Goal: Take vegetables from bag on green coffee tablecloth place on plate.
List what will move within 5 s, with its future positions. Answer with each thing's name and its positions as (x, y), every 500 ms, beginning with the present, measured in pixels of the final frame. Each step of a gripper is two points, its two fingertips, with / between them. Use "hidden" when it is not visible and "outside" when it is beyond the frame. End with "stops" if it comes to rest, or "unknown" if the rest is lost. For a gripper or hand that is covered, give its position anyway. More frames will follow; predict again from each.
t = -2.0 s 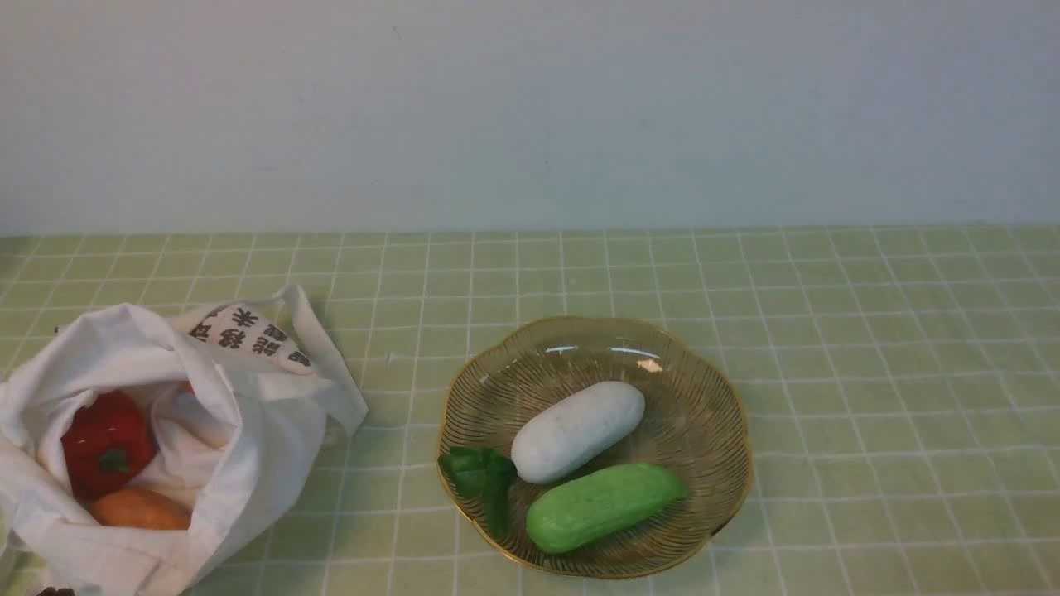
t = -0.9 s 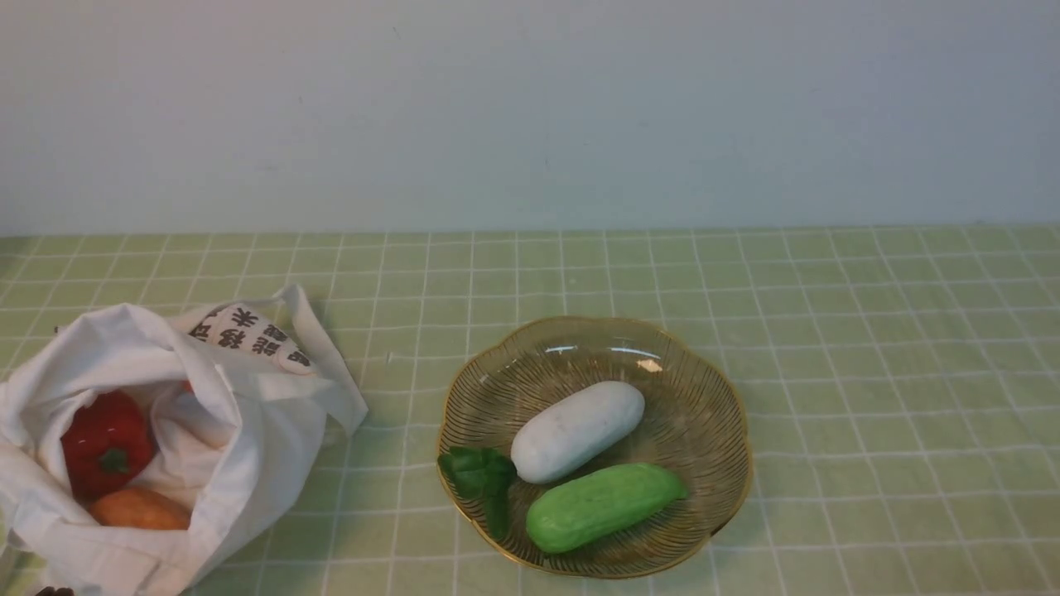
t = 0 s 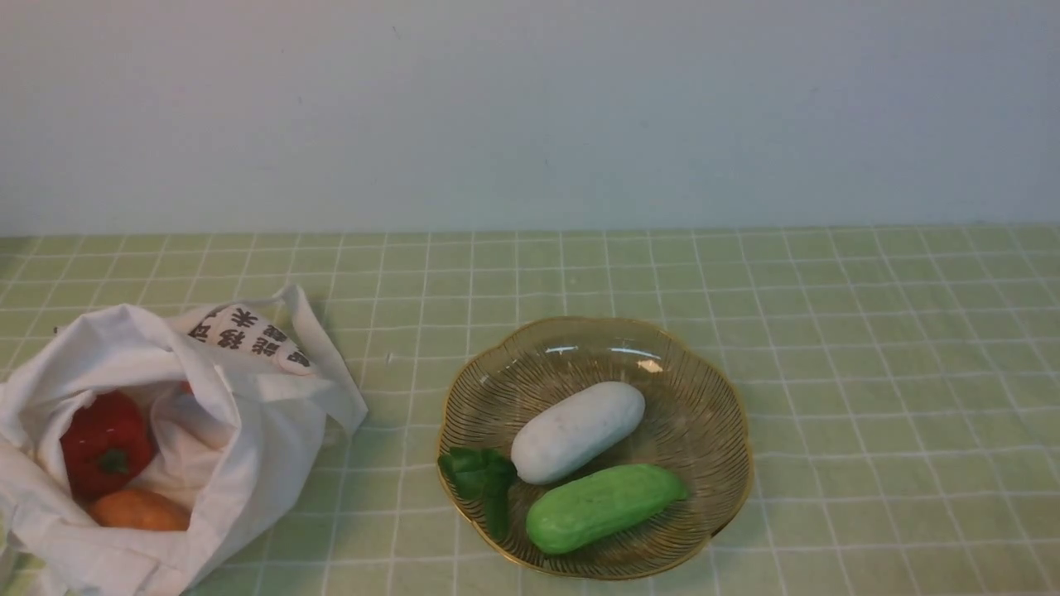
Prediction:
brown potato: (141, 517) (141, 517) (141, 517) (141, 517) (139, 518) (132, 524) (125, 529) (128, 528) (127, 528) (126, 526) (117, 519)
robot's left gripper: outside (143, 437)/(143, 437) (110, 498)/(111, 498) (113, 453)/(157, 464) (119, 494)/(191, 514) (103, 517)/(175, 536) (103, 503)/(140, 512) (82, 443)/(82, 443) (88, 501)/(160, 512) (83, 534)/(171, 554) (73, 543)/(149, 561)

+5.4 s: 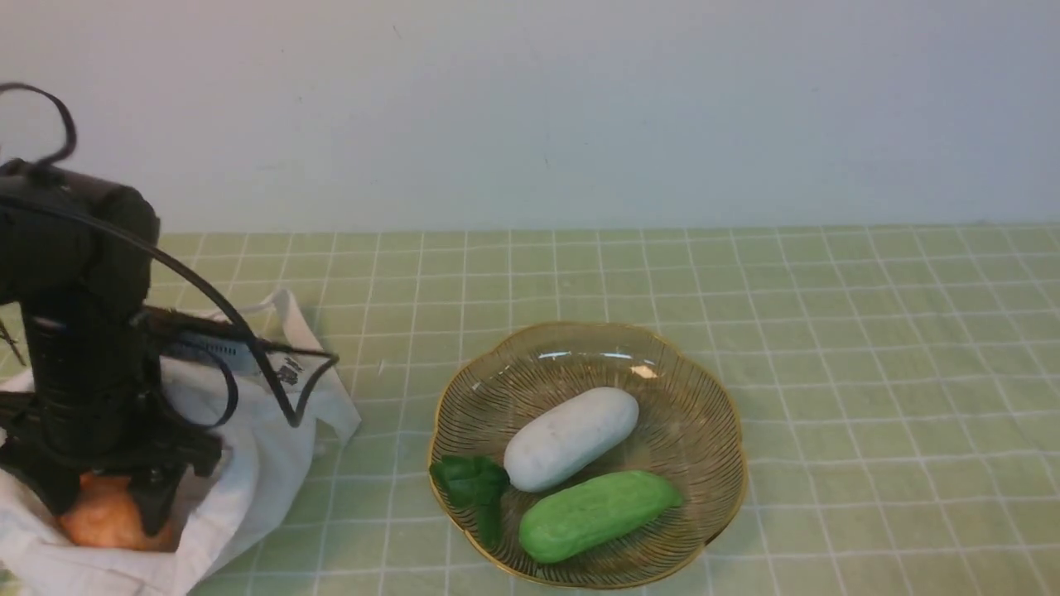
brown potato: (109, 513) (171, 425) (421, 421) (622, 445) (628, 436) (634, 426) stops
robot's left gripper: (76, 514)/(150, 530) (64, 396)/(150, 405) (313, 387)/(377, 416) (603, 419)/(656, 450) (628, 393)/(696, 427) (605, 294)/(614, 299) (438, 86)/(438, 86) (272, 209)/(272, 209) (160, 220)/(160, 220) outside outside

